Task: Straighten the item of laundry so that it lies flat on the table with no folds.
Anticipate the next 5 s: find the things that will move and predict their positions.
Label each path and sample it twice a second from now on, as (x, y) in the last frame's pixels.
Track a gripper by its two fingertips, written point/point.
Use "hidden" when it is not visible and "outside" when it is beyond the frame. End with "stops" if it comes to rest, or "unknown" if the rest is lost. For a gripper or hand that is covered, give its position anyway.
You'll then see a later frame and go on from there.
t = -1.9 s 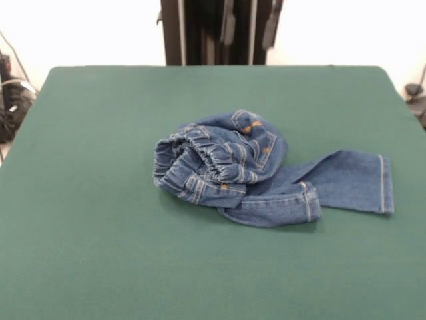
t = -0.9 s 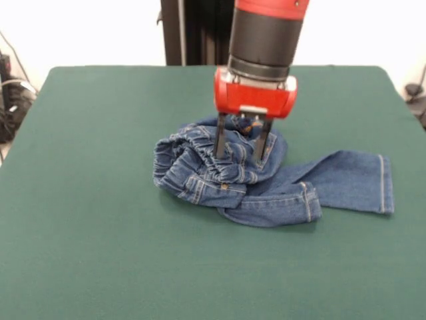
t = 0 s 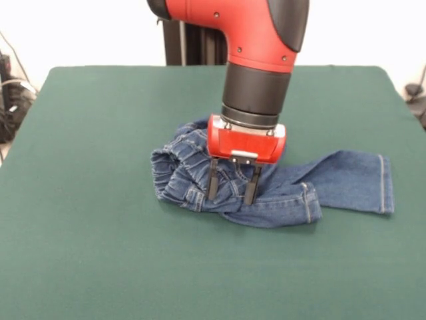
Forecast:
gripper: (244, 202)/(217, 198) (246, 210)/(218, 206) (232, 209)/(232, 209) (240, 202)/(240, 202) (276, 158)/(267, 156) (310, 127)/(278, 121) (264, 123)/(236, 119) (231, 141)/(207, 137) (234, 159)/(211, 155) (224, 158)/(224, 158) (225, 156)/(225, 156)

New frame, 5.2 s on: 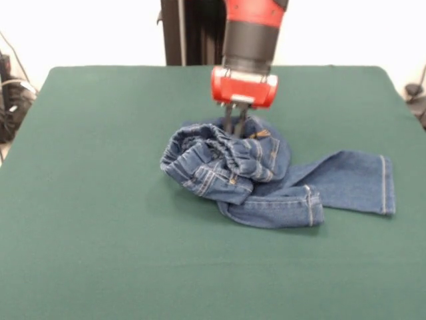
blue denim jeans: (267, 173) (282, 160) (297, 142) (305, 129) (313, 105) (317, 86) (315, 83) (313, 69) (290, 30) (286, 23) (263, 10)
gripper: (234, 141)/(234, 141) (286, 71)/(286, 71) (316, 40)/(316, 40) (326, 17)/(326, 17) outside outside outside outside outside outside outside

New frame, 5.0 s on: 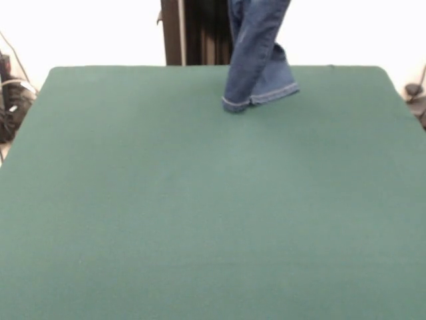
blue denim jeans: (264, 10) (261, 10) (257, 29) (254, 60) (267, 112) (288, 197) stops
gripper: outside outside outside outside (272, 3)/(253, 2) (284, 15)/(250, 11) (294, 52)/(260, 49) (297, 104)/(266, 100) (268, 141)/(238, 136) (231, 164)/(204, 159) (213, 184)/(188, 178)

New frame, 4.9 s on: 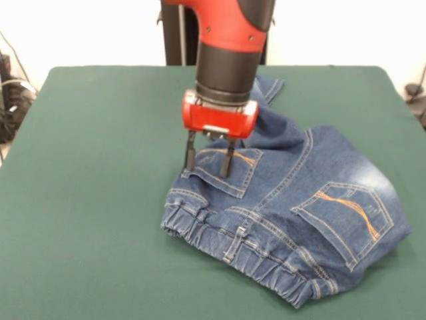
blue denim jeans: (288, 197) (286, 199) (286, 199) (279, 206) (276, 209) (267, 214) (244, 229) (230, 241) (228, 249) stops
gripper: (216, 180)/(191, 174) (209, 199)/(184, 193) (207, 200)/(185, 195) (189, 210)/(189, 210) (188, 213)/(188, 213) (173, 215)/(173, 215) (140, 233)/(140, 233) (128, 255)/(128, 255) (132, 276)/(132, 276) (130, 282)/(130, 282) (129, 281)/(129, 281)

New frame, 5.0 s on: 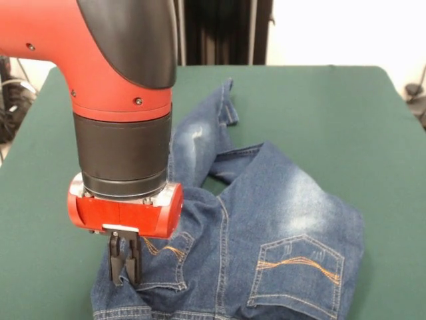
blue denim jeans: (226, 251) (227, 250) (234, 243) (254, 214) (245, 173) (252, 142) (294, 133) (306, 132) (311, 134) (315, 129) (317, 122)
gripper: (129, 281)/(129, 281) (133, 278)/(133, 278) (149, 236)/(149, 236) (230, 124)/(230, 124) (255, 18)/(255, 18) outside outside outside (381, 4)/(381, 4) (391, 2)/(391, 2) (393, 1)/(393, 1)

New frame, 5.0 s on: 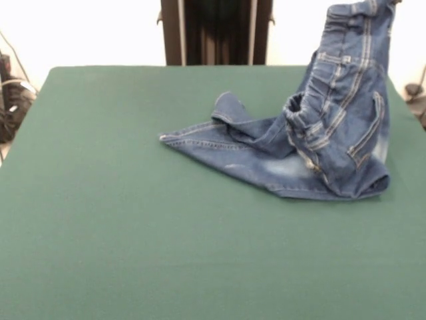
blue denim jeans: (317, 122) (317, 122) (319, 119) (324, 106) (315, 113) (310, 119) stops
gripper: (393, 1)/(393, 1) (393, 9)/(393, 9) (398, 4)/(398, 4) outside (385, 2)/(365, 0) (385, 2)/outside (374, 12)/(353, 7) (347, 39)/(325, 32) (321, 75)/(298, 66) (291, 105)/(271, 94) (274, 134)/(255, 123)

